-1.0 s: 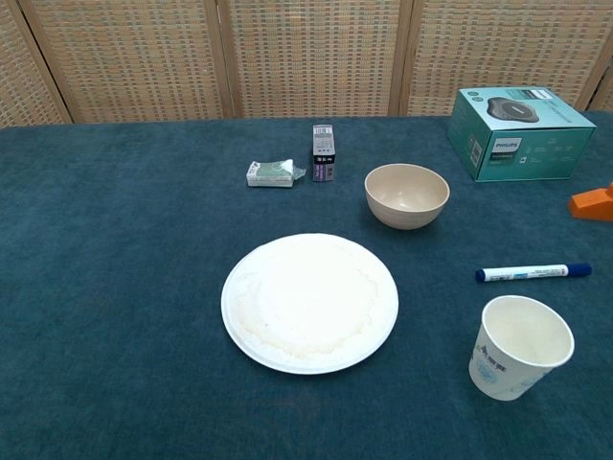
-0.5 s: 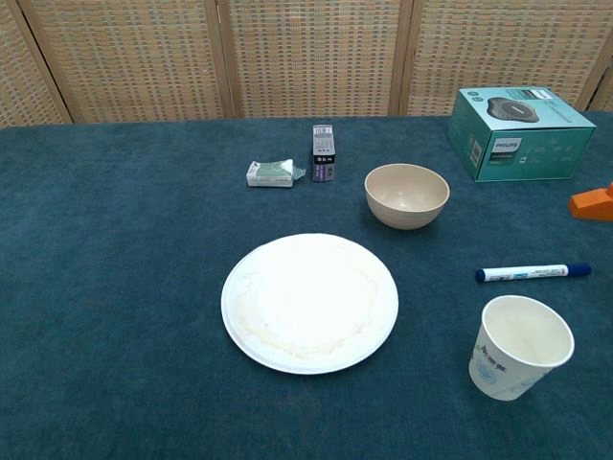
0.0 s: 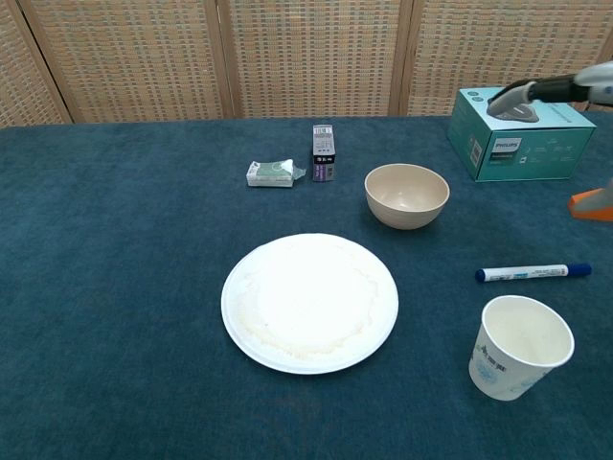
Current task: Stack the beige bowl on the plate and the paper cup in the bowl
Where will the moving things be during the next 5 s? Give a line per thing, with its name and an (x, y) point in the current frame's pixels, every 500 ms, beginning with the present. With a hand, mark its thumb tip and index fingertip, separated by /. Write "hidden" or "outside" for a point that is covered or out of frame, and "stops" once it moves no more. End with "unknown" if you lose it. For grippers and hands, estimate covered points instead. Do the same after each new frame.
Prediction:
beige bowl: (406, 195) (406, 195) (404, 195) (388, 188) (355, 171) (298, 228) (287, 265) (309, 271) (319, 273) stops
five-fingered robot hand: (576, 206)/(489, 112) (464, 227)/(410, 168) (420, 231)/(394, 201) (403, 209)/(399, 198) (385, 185)/(379, 174) (339, 240)/(330, 230) (329, 278)/(314, 266) (376, 273)/(312, 220) (481, 289)/(373, 200) (587, 359)/(480, 293) (585, 385)/(513, 337)

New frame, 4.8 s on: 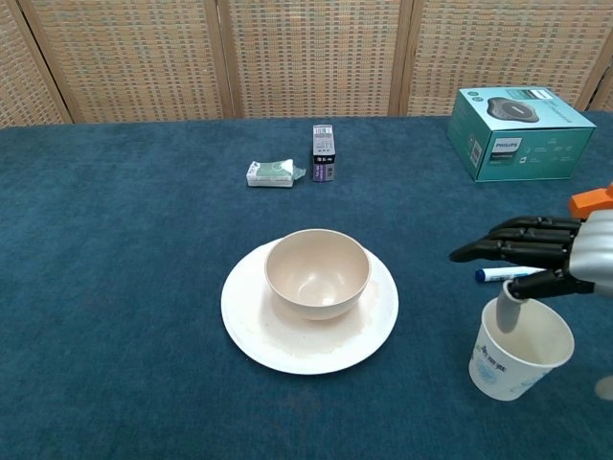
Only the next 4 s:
white paper cup: (519, 347) (519, 347) (495, 336) (456, 249) (373, 239) (332, 254) (319, 264) stops
five-fingered robot hand: (597, 388)/(506, 331) (567, 381)/(525, 347) (540, 365)/(534, 360) (500, 275)/(493, 268) (403, 255)/(398, 248) (355, 268)/(351, 260) (343, 274)/(336, 267) (372, 281)/(307, 228) (568, 242)/(481, 106)

